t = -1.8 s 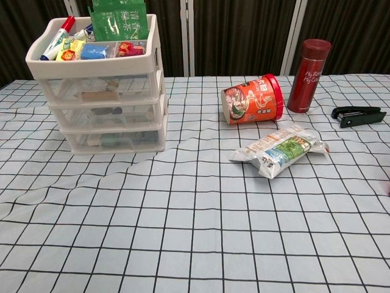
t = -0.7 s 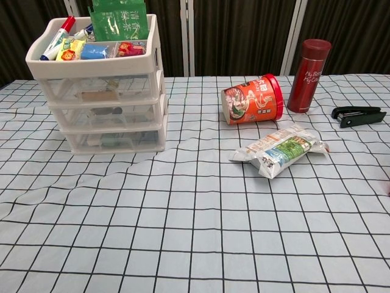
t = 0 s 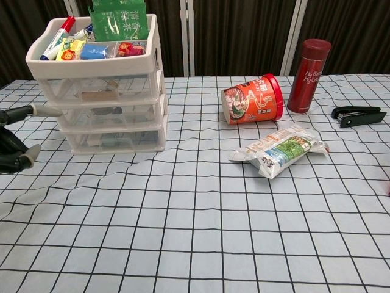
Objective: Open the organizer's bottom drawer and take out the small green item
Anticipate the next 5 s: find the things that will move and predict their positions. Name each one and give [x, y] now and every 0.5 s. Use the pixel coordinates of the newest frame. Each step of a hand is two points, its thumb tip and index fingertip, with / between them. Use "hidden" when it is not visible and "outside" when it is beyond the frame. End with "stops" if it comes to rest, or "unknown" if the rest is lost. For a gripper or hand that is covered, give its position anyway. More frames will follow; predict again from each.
robot hand: [39, 146]/[62, 113] [74, 152]/[91, 125] [99, 154]/[111, 134] [106, 151]/[114, 138] [113, 151]/[118, 143] [115, 150]/[119, 145] [118, 148]/[119, 145] [120, 148]/[120, 146] [125, 147]/[125, 145] [128, 148]/[130, 146] [131, 149]/[135, 146]

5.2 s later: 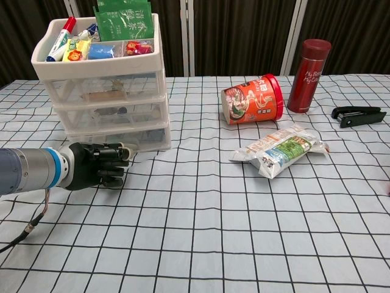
clear plastic drawer: [119, 134] [122, 138] [122, 138] [122, 138] [122, 138] [122, 138] [122, 138] [122, 138] [122, 146] [121, 156] [121, 162]
small green item: [113, 141] [116, 145] [116, 145] [116, 145] [116, 145] [116, 145] [116, 145] [116, 145] [116, 152] [114, 162] [115, 168]
robot hand: [133, 150]/[136, 146] [137, 159]/[141, 153] [123, 160]/[135, 148] [83, 158]/[103, 136] [56, 160]/[77, 136] [57, 159]/[77, 138] [63, 158]/[81, 139] [71, 160]/[88, 140] [74, 161]/[88, 152] [70, 167]/[84, 166] [68, 174]/[83, 174]

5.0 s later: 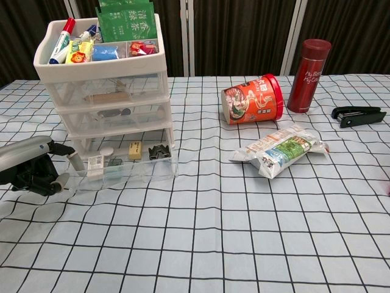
clear plastic drawer: [121, 162] [122, 167] [122, 173] stops
small green item: [115, 168] [116, 174] [117, 180] stops
robot hand: [68, 174]/[83, 174] [67, 182]/[83, 181] [66, 187]/[83, 186] [60, 176]/[80, 162] [48, 159]/[70, 125] [38, 157]/[75, 107] [71, 147]/[96, 121] [90, 159]/[110, 140] [97, 168]/[116, 155] [102, 172]/[117, 161] [102, 176]/[121, 165]

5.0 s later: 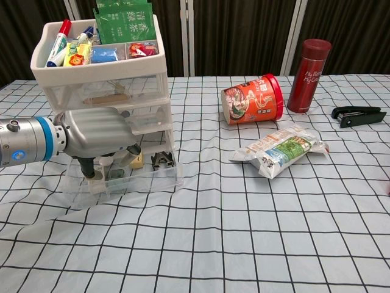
small green item: [117, 180] [117, 180] [117, 180] [116, 181] [116, 178] [116, 168] [108, 153] [75, 144] [21, 152] [4, 160] [13, 168]
robot hand: [102, 176]/[121, 165] [105, 178]/[123, 169] [108, 180]/[125, 173] [108, 181]/[125, 175] [107, 178]/[123, 171] [108, 169]/[122, 160] [99, 154]/[115, 144] [66, 147]/[80, 134] [19, 154]/[23, 142] [0, 161]/[6, 150] [0, 162]/[18, 148]

